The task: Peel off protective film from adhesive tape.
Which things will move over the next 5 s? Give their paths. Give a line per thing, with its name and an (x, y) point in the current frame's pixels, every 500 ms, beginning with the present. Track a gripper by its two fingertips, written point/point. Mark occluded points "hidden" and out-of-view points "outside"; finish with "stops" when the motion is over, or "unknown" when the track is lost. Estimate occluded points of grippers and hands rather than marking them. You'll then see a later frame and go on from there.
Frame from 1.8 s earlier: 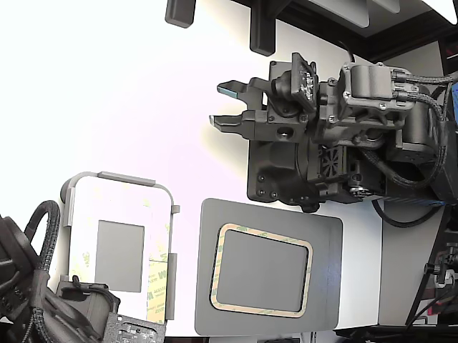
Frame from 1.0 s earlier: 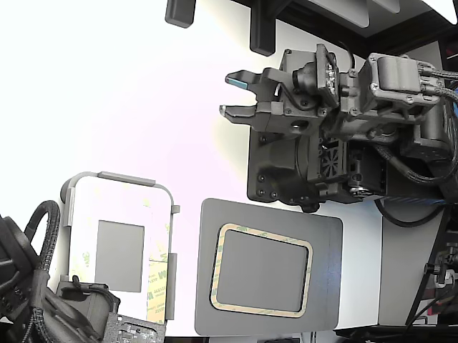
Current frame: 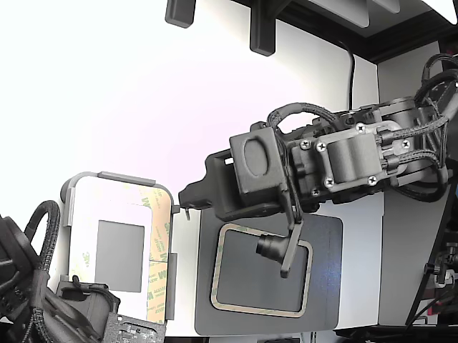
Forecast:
right gripper: (180, 196)/(185, 204) (160, 239)/(169, 238) (144, 270)/(155, 265) (136, 282)/(146, 278) (132, 291)/(141, 288) (130, 296)/(139, 295) (130, 298)/(139, 297) (130, 299)/(138, 299) (130, 299)/(138, 299) (131, 300)/(139, 300) (132, 302)/(141, 302)

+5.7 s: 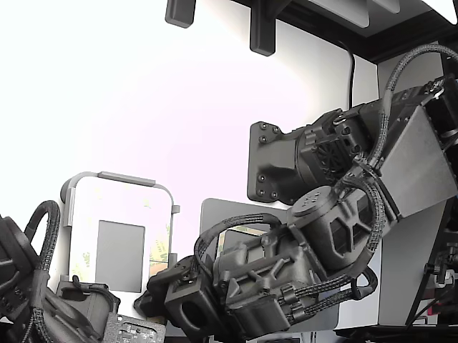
right gripper: (135, 305)/(142, 305) (135, 310)/(143, 310) (135, 315)/(143, 315) (136, 317)/(144, 317) (137, 317)/(144, 317) (136, 315)/(144, 315) (136, 313)/(144, 313) (135, 311)/(143, 311) (137, 309)/(145, 310) (139, 309)/(147, 309) (141, 308)/(148, 309)

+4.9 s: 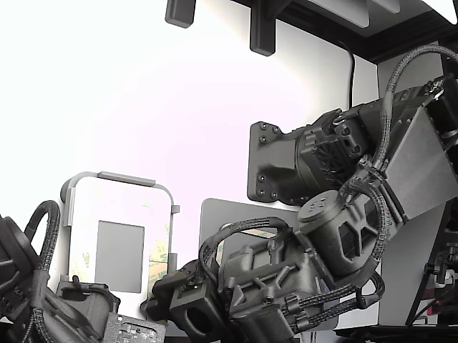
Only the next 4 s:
right gripper: (141, 308)/(148, 309) (140, 307)/(148, 308) (139, 305)/(147, 306) (137, 301)/(145, 302) (136, 297)/(145, 296) (167, 274)/(173, 260) (202, 188)/(207, 204) (218, 103)/(216, 136) (218, 89)/(212, 121)

